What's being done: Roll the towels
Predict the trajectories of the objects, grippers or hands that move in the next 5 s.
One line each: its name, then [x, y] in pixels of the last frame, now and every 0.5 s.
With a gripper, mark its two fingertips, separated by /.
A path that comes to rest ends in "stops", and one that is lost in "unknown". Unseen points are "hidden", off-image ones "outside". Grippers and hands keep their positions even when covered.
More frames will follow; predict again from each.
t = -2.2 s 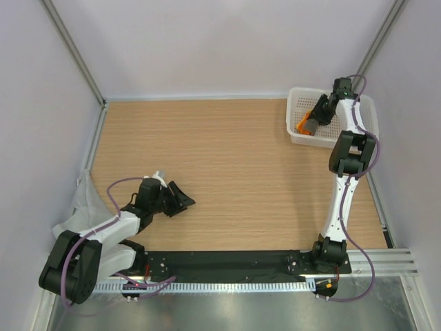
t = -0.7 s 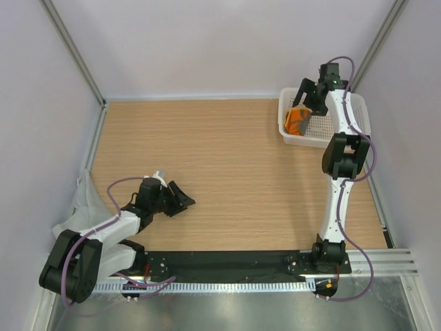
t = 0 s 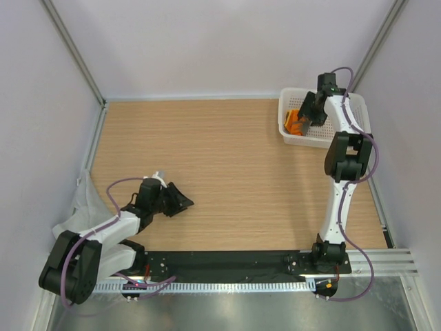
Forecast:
gray panda towel: [87, 218] [87, 218] [87, 218] [87, 218] [87, 218] [100, 216] [164, 190] [167, 188] stops
robot's left gripper: [186, 206]/[192, 202] [158, 184]/[172, 174] [106, 196]/[120, 178] [87, 201]/[101, 184] [89, 208]/[95, 200] [128, 189]/[129, 189] [179, 173]/[194, 168] [144, 177]/[160, 170] [135, 185]/[152, 179] stops
robot's right gripper: [299, 119]/[310, 124] [264, 98]/[281, 101] [220, 178]/[237, 175] [230, 184]/[248, 181] [234, 194]/[252, 190] [238, 193]/[256, 189] [253, 183]/[274, 182] [221, 159]/[240, 159] [201, 144]/[216, 144] [202, 149]/[212, 147] [208, 146]/[208, 146]

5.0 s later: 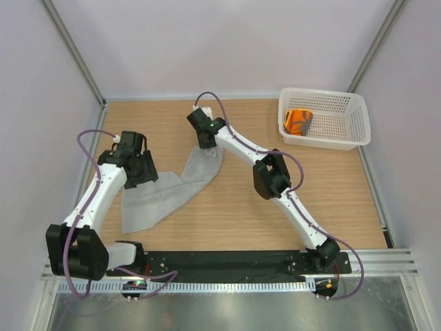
gray panda towel: [168, 188] [187, 178] [219, 176] [218, 177] [218, 177] [217, 179] [218, 183] [224, 194] [215, 193] [216, 185] [217, 177]
robot's left gripper: [137, 185]/[154, 180] [140, 185]/[156, 180] [155, 191]/[169, 186] [176, 157]/[189, 153] [179, 153]/[191, 150] [183, 153]/[184, 153] [173, 159]/[173, 159] [146, 175]/[146, 175] [161, 169]/[161, 169] [161, 149]/[162, 148] [142, 160]/[159, 152]
robot's right gripper: [208, 146]/[208, 146] [240, 132]/[240, 132] [283, 156]/[283, 156] [278, 160]/[278, 160] [276, 161]/[276, 161] [275, 162]/[275, 162] [282, 156]/[282, 156] [292, 156]/[292, 156] [272, 159]/[272, 159] [259, 141]/[266, 143] [263, 139]/[285, 144]

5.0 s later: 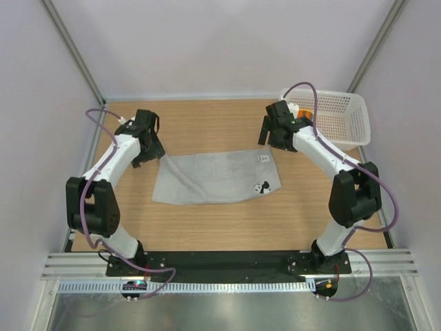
robot's left gripper: [141, 165]/[158, 158] [147, 207]/[162, 196] [152, 202]/[161, 194] [155, 192]/[155, 192] [144, 197]/[160, 184] [147, 205]/[161, 194] [156, 198]/[157, 198] [156, 196]/[156, 196] [155, 181]/[157, 180] [156, 190]/[159, 188] [155, 189]/[158, 187]
robot's right gripper: [266, 143]/[287, 148] [271, 186]/[290, 191] [271, 184]/[273, 184] [277, 182]/[277, 182] [269, 181]/[291, 185] [271, 198]/[290, 202] [271, 191]/[275, 192] [271, 190]/[271, 190] [253, 164]/[269, 168] [260, 173]/[270, 175] [269, 183]/[269, 183]

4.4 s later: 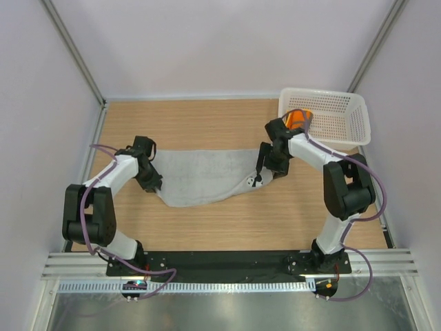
gray panda towel: [211, 176] [213, 180] [216, 183] [216, 185] [217, 185] [216, 177] [215, 172] [215, 172] [215, 172] [212, 172] [216, 187]
robot's left gripper: [155, 191]/[159, 189] [155, 190]/[158, 188] [156, 197]/[159, 194] [158, 200]/[160, 198] [158, 199]/[159, 198] [159, 178]/[159, 178] [156, 167]/[167, 159] [151, 173]/[165, 164] [153, 174]/[163, 168] [158, 168]/[159, 168] [140, 176]/[140, 176]
robot's right gripper: [258, 174]/[274, 178] [266, 181]/[266, 181] [271, 195]/[290, 199] [276, 202]/[291, 206] [278, 204]/[279, 204] [272, 181]/[273, 182] [264, 169]/[280, 173] [269, 168]/[282, 172] [266, 173]/[267, 173] [268, 169]/[268, 169] [287, 185]/[287, 185]

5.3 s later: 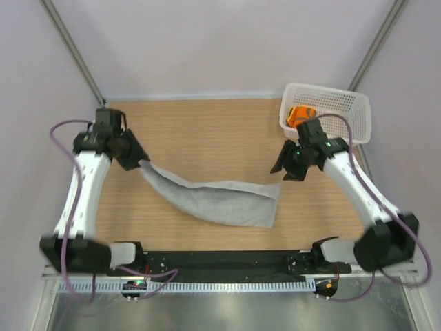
gray panda towel: [217, 199] [212, 199] [210, 199] [211, 199] [208, 195] [203, 193] [201, 192] stops
robot's left gripper: [142, 165]/[149, 159] [145, 168]/[160, 159] [137, 197]/[150, 186] [146, 210]/[155, 202] [146, 170]/[151, 167] [138, 197]/[154, 190] [130, 214]/[140, 202] [128, 210]/[136, 199] [131, 201]/[131, 200] [132, 201]/[133, 201] [137, 204]/[137, 204]
robot's right gripper: [272, 172]/[284, 178] [268, 150]/[283, 157] [276, 191]/[291, 197] [272, 195]/[287, 200] [271, 193]/[286, 198] [270, 191]/[285, 196] [262, 196]/[277, 199] [258, 198]/[273, 200] [257, 201]/[272, 203] [247, 214]/[263, 214] [240, 229]/[256, 229]

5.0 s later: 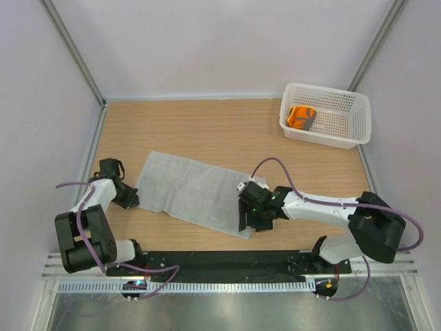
gray panda towel: [200, 194] [203, 191] [207, 188] [211, 189] [206, 188] [203, 184] [202, 178] stops
robot's left gripper: [137, 204]/[137, 204] [138, 204]/[138, 204] [144, 206]/[144, 205] [150, 208]/[150, 208] [141, 190]/[142, 189] [139, 181]/[139, 181] [141, 171]/[141, 170] [146, 161]/[146, 161] [147, 154]/[149, 152] [140, 167]/[152, 160] [142, 182]/[152, 175]
robot's right gripper: [240, 229]/[256, 230] [239, 231]/[240, 231] [262, 220]/[263, 220] [270, 219]/[271, 219] [263, 210]/[264, 210] [259, 203]/[260, 203] [257, 190]/[257, 190] [260, 185]/[260, 185] [261, 174]/[273, 176] [266, 183]/[280, 186] [252, 191]/[265, 194]

